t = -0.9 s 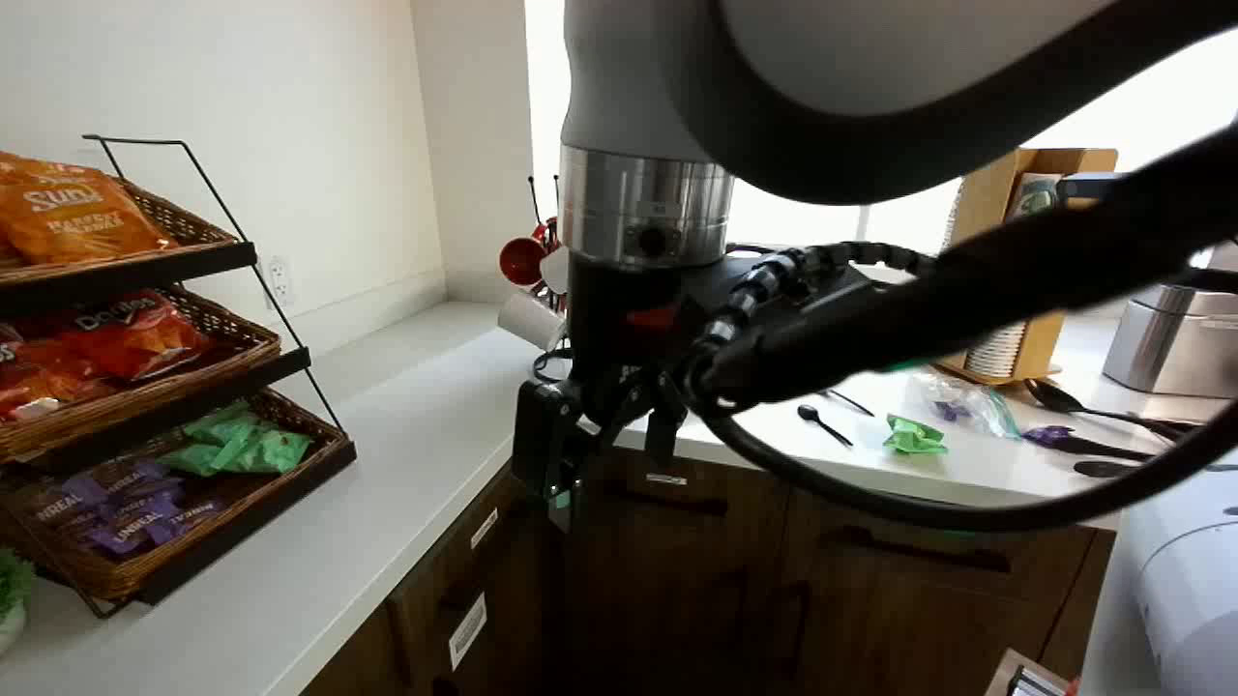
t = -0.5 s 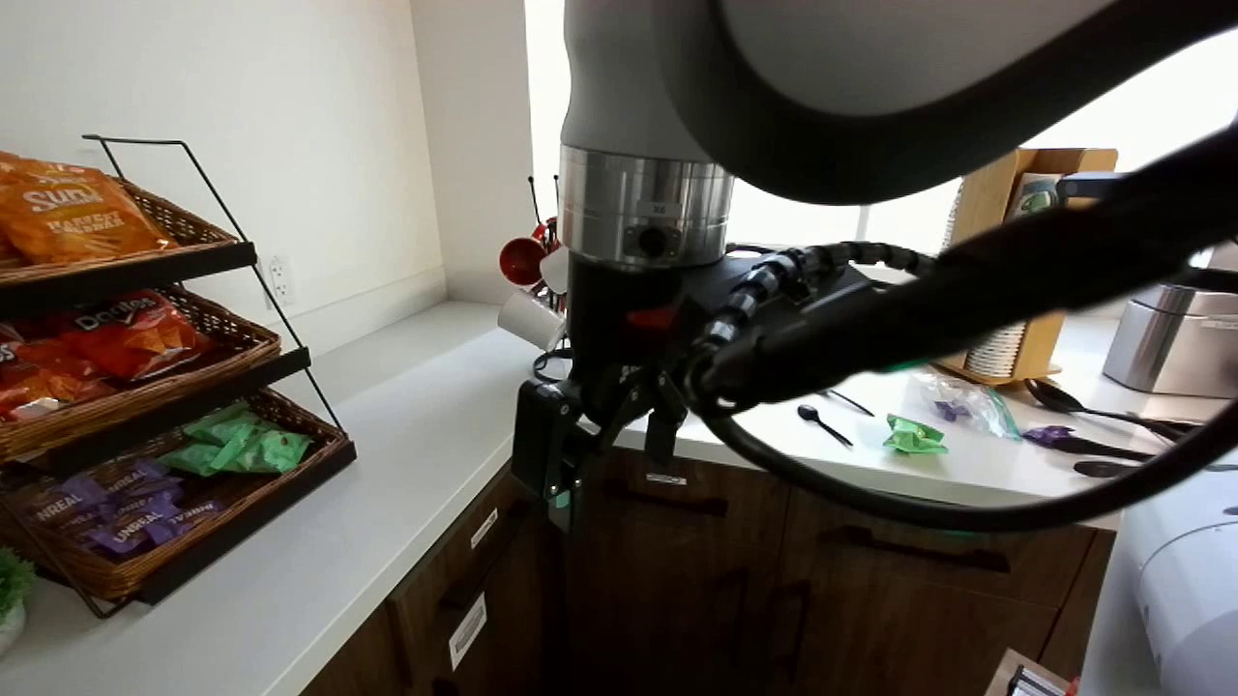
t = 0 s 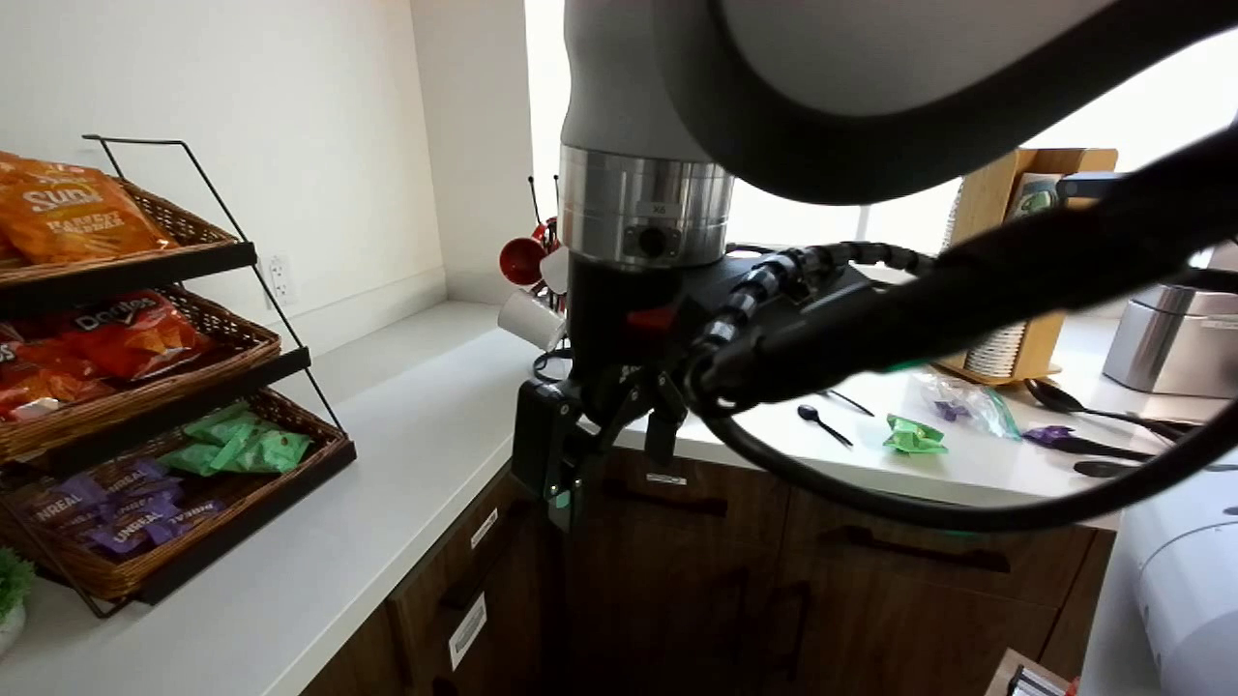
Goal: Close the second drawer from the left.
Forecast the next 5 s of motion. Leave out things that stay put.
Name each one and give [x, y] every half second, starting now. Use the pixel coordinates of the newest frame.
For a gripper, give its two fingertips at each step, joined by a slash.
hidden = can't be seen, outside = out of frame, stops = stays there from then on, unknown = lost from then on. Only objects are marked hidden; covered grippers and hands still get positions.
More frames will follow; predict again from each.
gripper: [654, 458]/[571, 519] [654, 458]/[571, 519] [605, 462]/[533, 515] [559, 478]/[504, 526] [559, 500]/[515, 548] [553, 499]/[509, 547] [526, 494]/[490, 546] [523, 481]/[486, 526] [488, 528]/[448, 577] [473, 532]/[429, 580] [468, 535]/[422, 579]

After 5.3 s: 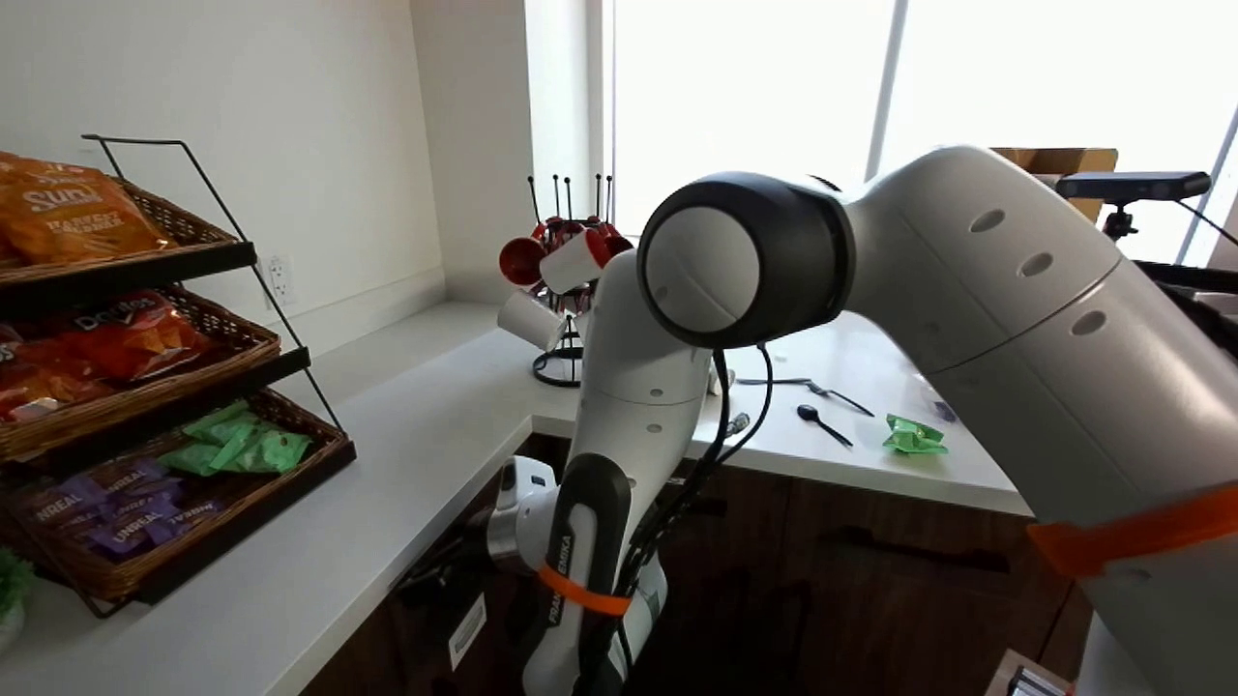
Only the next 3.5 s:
gripper: [449, 535]/[401, 580] [445, 535]/[400, 580] [444, 535]/[406, 584] [433, 539]/[398, 589] [434, 538]/[400, 589] [482, 495]/[442, 537] [553, 427]/[506, 457] [627, 373]/[574, 400]

